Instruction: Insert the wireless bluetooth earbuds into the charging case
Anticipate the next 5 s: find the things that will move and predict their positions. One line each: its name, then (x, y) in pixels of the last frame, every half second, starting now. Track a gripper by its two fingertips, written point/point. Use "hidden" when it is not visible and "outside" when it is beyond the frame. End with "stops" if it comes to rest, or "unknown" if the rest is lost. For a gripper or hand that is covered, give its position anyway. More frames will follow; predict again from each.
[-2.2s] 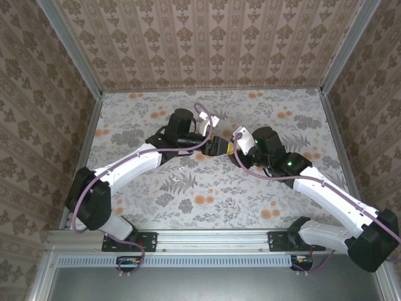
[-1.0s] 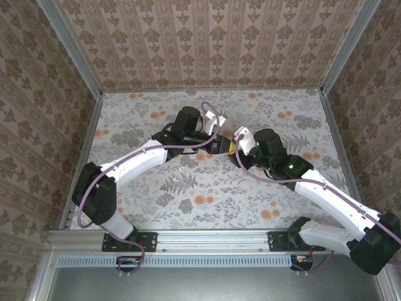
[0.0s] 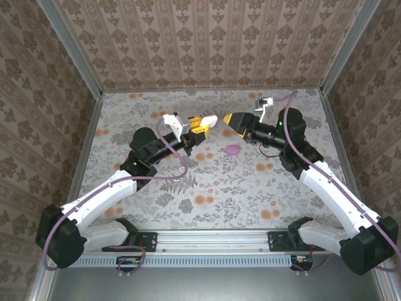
robot's right gripper: (225, 118)/(231, 124) (215, 113)/(218, 124) (210, 110)/(211, 123) (208, 112)/(208, 123) (209, 116)/(211, 125) (210, 116)/(211, 124) (210, 116)/(211, 124) (210, 117)/(212, 125) (212, 117)/(217, 127) (218, 122)/(227, 123) (216, 123)/(225, 125)

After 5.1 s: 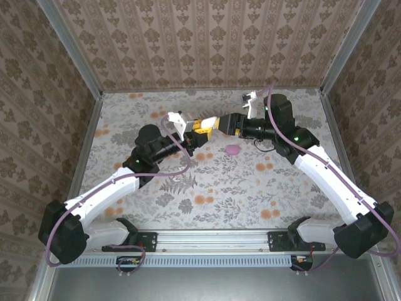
white charging case: (209, 123) (210, 123) (197, 121) (178, 122) (171, 124) (171, 124) (173, 124) (174, 124) (174, 124) (175, 124) (178, 124)
robot's left gripper: (209, 125)/(212, 129) (210, 127)/(213, 131) (201, 124)/(204, 128) (175, 125)/(180, 130) (171, 128)/(176, 132) (171, 128)/(176, 132) (173, 128)/(178, 132) (173, 128)/(178, 132) (173, 128)/(178, 132) (175, 128)/(180, 132) (177, 128)/(182, 132)
robot's right gripper: (216, 123)/(225, 125) (216, 115)/(225, 118) (227, 106)/(235, 110) (194, 145)/(201, 146) (173, 157)/(180, 156) (174, 166)/(180, 165) (177, 173)/(183, 170) (178, 175)/(184, 172) (178, 176)/(185, 172) (180, 175)/(185, 172) (200, 171)/(206, 169)

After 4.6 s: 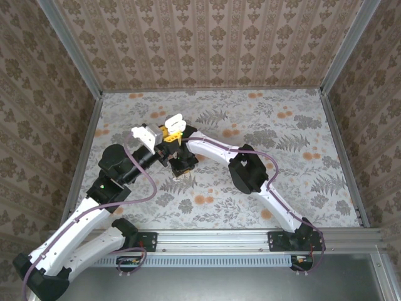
white charging case: (175, 124) (179, 123) (182, 123) (185, 122) (185, 122) (185, 122) (185, 122) (186, 122) (186, 122) (187, 122) (190, 121)
robot's left gripper: (175, 128)/(180, 132) (178, 128)/(182, 132) (185, 126)/(189, 130) (184, 126)/(189, 130) (184, 126)/(189, 130) (184, 126)/(189, 130) (185, 126)/(189, 130) (186, 126)/(190, 130) (186, 126)/(190, 130) (186, 126)/(190, 130) (190, 125)/(194, 129)
robot's right gripper: (180, 174)/(185, 172) (208, 172)/(214, 171) (227, 183)/(234, 182) (226, 178)/(233, 177) (227, 180)/(235, 179) (228, 180)/(235, 179) (227, 181)/(235, 179) (228, 182)/(235, 180) (228, 181)/(235, 180) (229, 181)/(235, 180) (235, 164)/(241, 164)

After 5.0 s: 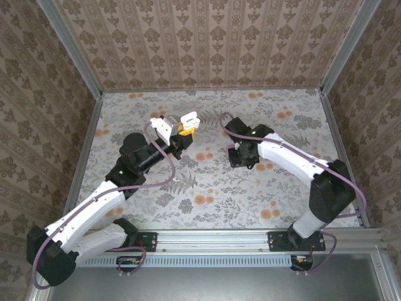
white charging case: (190, 121) (203, 124) (211, 128) (211, 127) (212, 127) (213, 126) (213, 126) stops
robot's left gripper: (190, 125)/(194, 129) (202, 128)/(206, 132) (209, 132)/(213, 135) (212, 130)/(215, 134) stops
robot's right gripper: (235, 164)/(241, 163) (237, 126)/(244, 126) (228, 115)/(235, 114) (220, 119)/(227, 117) (217, 119)/(224, 118) (215, 121)/(221, 119) (215, 122)/(222, 120) (216, 124)/(224, 122) (214, 125)/(224, 122) (212, 124)/(224, 122) (216, 121)/(224, 121)

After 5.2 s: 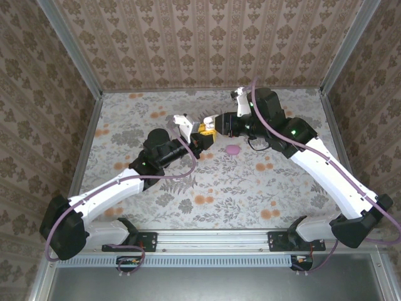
white charging case: (212, 123) (205, 123) (198, 122) (191, 122) (169, 115) (165, 116) (165, 116) (166, 116) (172, 116) (182, 115) (183, 114)
white earbud: hidden hidden hidden (195, 123) (174, 115) (170, 116) (170, 116) (171, 116) (177, 116) (187, 115) (188, 115)
white earbud: (176, 179) (176, 179) (176, 179) (176, 179) (176, 179) (176, 179) (176, 179) hidden (217, 176) (238, 184) (238, 185)
robot's left gripper: (213, 127)/(216, 131) (213, 128)/(216, 131) (206, 124)/(209, 129) (190, 126)/(194, 130) (170, 119)/(175, 123) (165, 120)/(171, 124) (165, 120)/(171, 124) (167, 120)/(172, 124) (171, 120)/(176, 124) (182, 119)/(186, 123) (183, 118)/(188, 122)
robot's right gripper: (215, 122)/(222, 121) (215, 119)/(223, 119) (235, 121)/(243, 123) (218, 138)/(225, 140) (185, 166)/(192, 166) (168, 175)/(176, 171) (172, 180)/(179, 175) (174, 179)/(178, 176) (199, 177)/(204, 174) (232, 182)/(239, 182) (231, 183)/(239, 184)

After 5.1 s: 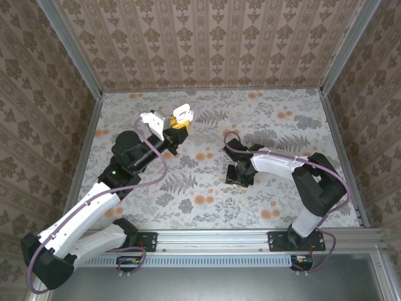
white charging case: (184, 114) (185, 115) (185, 115) (185, 115) (185, 115) (186, 116) (190, 117) (206, 121) (215, 125) hidden hidden
white earbud: (188, 115) (189, 115) (189, 115) (189, 115) (190, 116) (191, 117) (195, 119) (210, 123) (220, 126) hidden hidden
robot's left gripper: (184, 118)/(188, 122) (185, 119)/(190, 122) (185, 119)/(189, 122) (185, 119)/(190, 122) (185, 119)/(190, 123) (186, 120)/(190, 123) (191, 122)/(195, 125) (205, 126)/(209, 129) (217, 129)/(220, 132) stops
robot's right gripper: (230, 183)/(238, 185) (230, 180)/(239, 181) (231, 181)/(240, 180) (232, 183)/(239, 182) (232, 183)/(239, 182) (232, 182)/(238, 181) (234, 166)/(240, 166) (233, 125)/(239, 126) (221, 114)/(227, 115) (213, 117)/(219, 118) (212, 119)/(217, 119)

